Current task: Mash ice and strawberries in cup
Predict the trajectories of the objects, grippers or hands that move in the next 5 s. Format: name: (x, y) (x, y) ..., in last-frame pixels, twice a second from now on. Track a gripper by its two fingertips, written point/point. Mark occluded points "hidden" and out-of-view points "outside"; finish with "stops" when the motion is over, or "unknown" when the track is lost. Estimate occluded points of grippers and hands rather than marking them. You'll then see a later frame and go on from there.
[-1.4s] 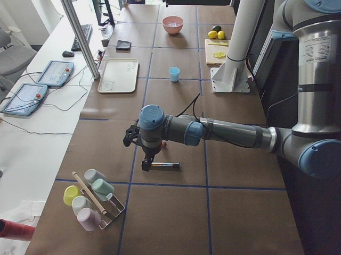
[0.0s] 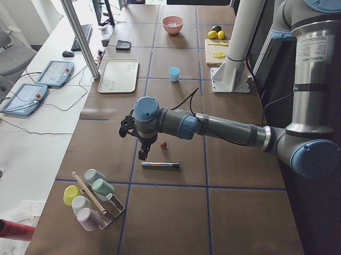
red strawberry: (164, 145) (164, 145) (164, 145) (164, 145) hidden hidden hidden hidden (161, 137) (156, 122) (156, 101)
robot's left gripper: (145, 157)/(152, 140) (149, 150)/(154, 135) (154, 149)/(158, 135) (158, 150)/(162, 136) (163, 149)/(166, 137) (164, 151)/(167, 139) (163, 150)/(166, 137) (163, 149)/(165, 139) (163, 145)/(164, 141) (158, 129)/(160, 125) (153, 103)/(154, 99)

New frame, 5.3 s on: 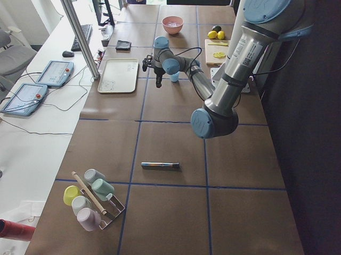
robot's left gripper: (159, 88)/(159, 84) (171, 72)/(171, 69) (176, 69)/(175, 66) (176, 70)/(175, 63) (173, 75)/(173, 67) (157, 92)/(161, 83) (144, 118)/(149, 106) (149, 145)/(154, 129) (147, 163)/(151, 147) (147, 171)/(150, 155) (151, 172)/(154, 157)

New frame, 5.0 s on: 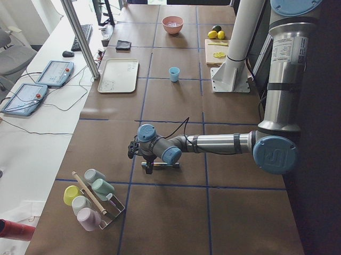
steel muddler with black tip: (160, 165) (160, 165) (160, 165) (160, 164) (157, 159) (146, 136) (140, 123) hidden hidden hidden hidden
robot's left gripper: (151, 172)/(154, 157) (153, 172)/(156, 158) (154, 173)/(156, 159) (154, 168)/(155, 162) (152, 163)/(153, 159) (140, 140)/(142, 136) (130, 110)/(133, 106) (137, 74)/(140, 72) (155, 49)/(159, 47) (160, 36)/(164, 35) (163, 36)/(168, 35)

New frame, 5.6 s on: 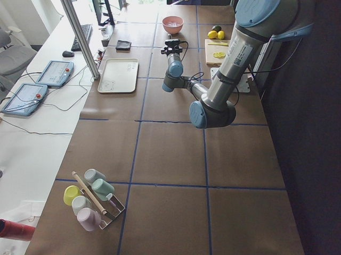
steel muddler with black tip: (172, 52) (173, 56) (174, 60) (174, 62) hidden hidden hidden hidden (150, 89) (152, 114) (153, 139)
robot's left gripper: (168, 45)/(172, 44) (172, 52)/(176, 51) (173, 55)/(177, 54) (171, 54)/(174, 53) (160, 45)/(164, 44) (154, 37)/(158, 37) (151, 42)/(155, 41) (145, 59)/(149, 58) (141, 84)/(145, 82) (140, 111)/(142, 107) (147, 141)/(147, 137)

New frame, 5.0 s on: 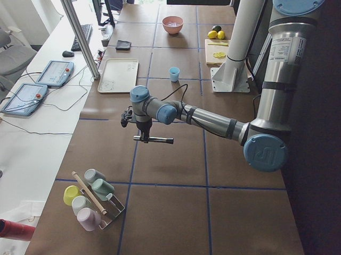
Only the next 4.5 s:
steel muddler with black tip: (153, 140) (155, 151) (157, 163) (158, 172) stops
robot's left gripper: (147, 142)/(148, 138) (149, 164)/(150, 160) (151, 172)/(152, 167) (151, 174)/(153, 165) (150, 169)/(153, 154) (139, 178)/(145, 161) (136, 183)/(142, 164) (138, 186)/(144, 167) stops

